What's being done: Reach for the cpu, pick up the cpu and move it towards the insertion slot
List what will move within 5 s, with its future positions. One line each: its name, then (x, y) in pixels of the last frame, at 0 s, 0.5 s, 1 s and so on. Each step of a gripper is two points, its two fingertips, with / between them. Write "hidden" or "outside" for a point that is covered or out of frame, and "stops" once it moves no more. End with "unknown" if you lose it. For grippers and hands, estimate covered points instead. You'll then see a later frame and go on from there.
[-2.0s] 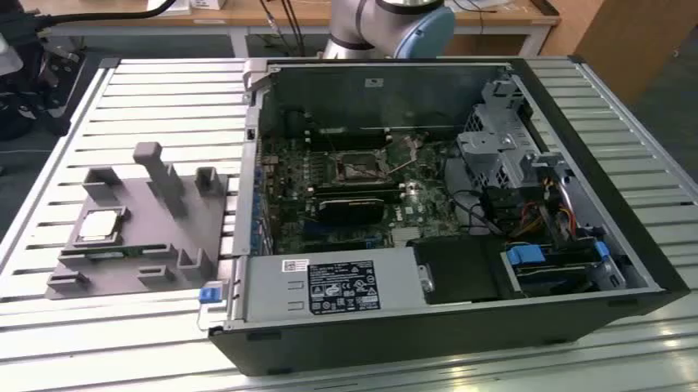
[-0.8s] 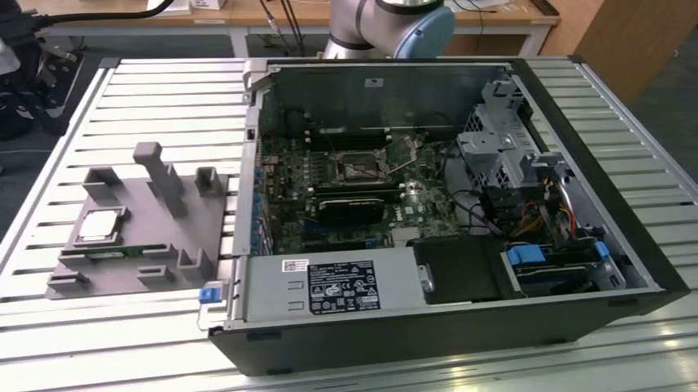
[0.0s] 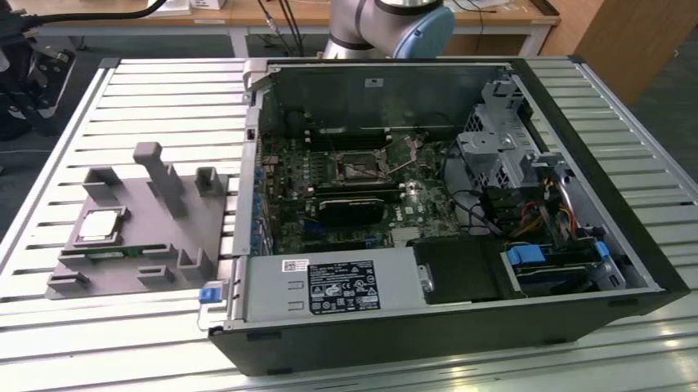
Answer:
robot gripper: (50, 135)/(0, 125) (46, 135)/(0, 127) (44, 136)/(0, 131) (44, 140)/(0, 137) (53, 146)/(0, 145) (65, 151)/(8, 153) (72, 156)/(14, 160) (76, 162)/(19, 167) (80, 167)/(21, 171) (83, 172)/(24, 176) (86, 177)/(26, 180)

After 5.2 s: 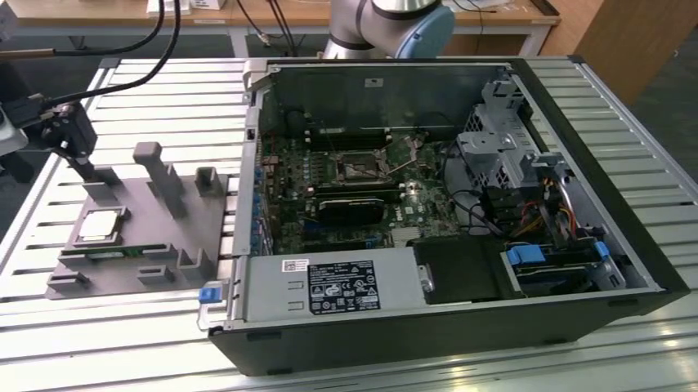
robot gripper: (87, 179)/(27, 182) (89, 183)/(31, 186) (92, 188)/(33, 192) (93, 194)/(36, 198) (95, 198)/(37, 203) (98, 203)/(41, 207) (100, 207)/(45, 211) (103, 211)/(48, 215) (106, 214)/(51, 218) (109, 216)/(53, 220) (111, 218)/(56, 223)

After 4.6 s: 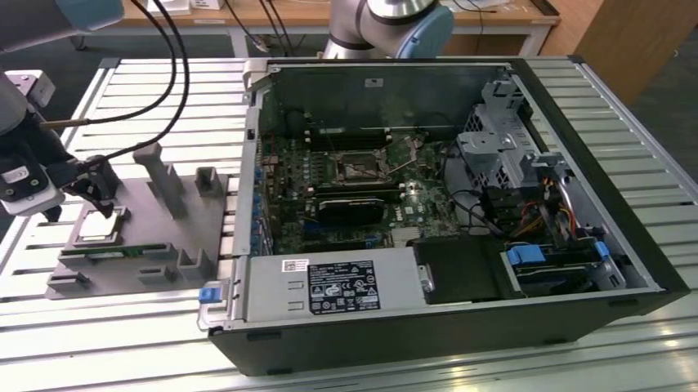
robot gripper: (109, 217)/(53, 221) (112, 219)/(57, 223) (114, 221)/(60, 225) (117, 222)/(63, 226) (119, 223)/(66, 227) (120, 224)/(69, 228) (120, 226)/(72, 230) (120, 228)/(75, 231) stops

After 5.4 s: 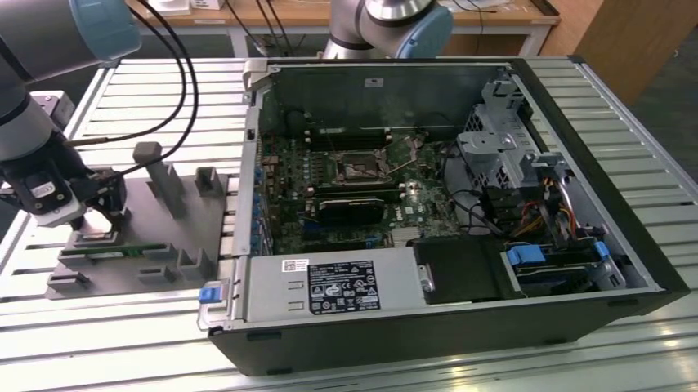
silver cpu chip: (96, 223) (93, 220) (91, 218) (88, 215) (84, 212) (81, 208) (77, 204) (72, 198) (68, 193) (64, 190) (61, 186)
robot gripper: (115, 226)/(77, 230) (113, 224)/(75, 227) (111, 221)/(72, 224) (109, 218)/(69, 222) (107, 215)/(67, 218) (104, 211)/(63, 214) (101, 207)/(59, 210) (97, 201)/(55, 205) (93, 198)/(49, 200) (90, 194)/(44, 196) (86, 189)/(40, 193)

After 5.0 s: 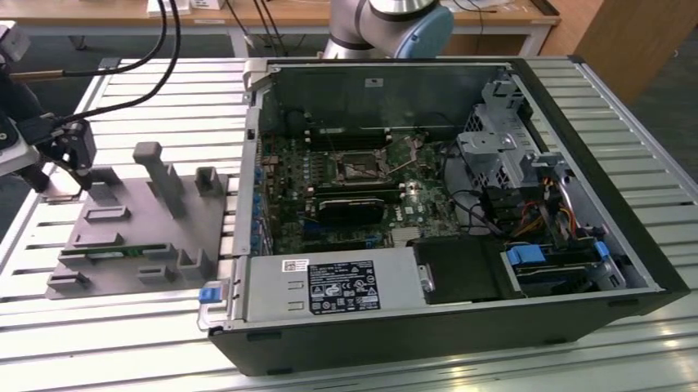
silver cpu chip: (61, 186) (60, 184) (57, 180) (54, 176) (51, 172) (47, 168) (42, 164) (38, 160) (34, 157) (30, 153) (25, 148)
robot gripper: (86, 189)/(40, 193) (85, 187)/(38, 190) (82, 184)/(35, 187) (79, 180)/(32, 183) (76, 177)/(28, 179) (73, 173)/(23, 175) (69, 169)/(18, 171) (66, 165)/(13, 167) (63, 161)/(8, 163) (60, 157)/(4, 159) (56, 152)/(0, 154)

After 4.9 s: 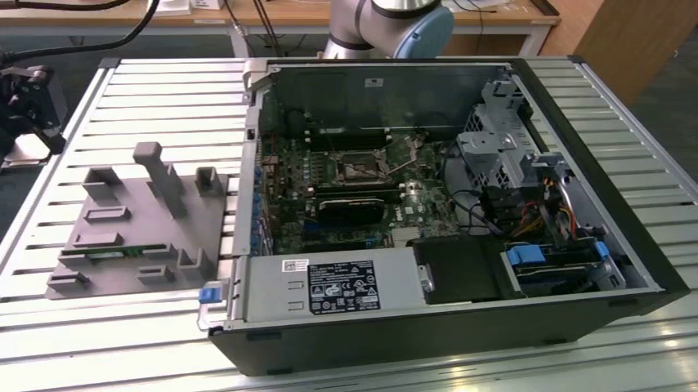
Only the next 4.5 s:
silver cpu chip: (26, 149) (21, 145) (17, 139) (12, 133) (6, 124) (2, 115) (0, 105) (2, 101) (4, 99) (7, 96)
robot gripper: (57, 154)/(0, 155) (53, 148)/(0, 149) (49, 142)/(0, 143) (45, 136)/(0, 137) (38, 128)/(0, 128) (31, 118)/(0, 118) (23, 109)/(0, 109) (26, 104)/(0, 104) (30, 101)/(0, 101) (35, 98)/(0, 98)

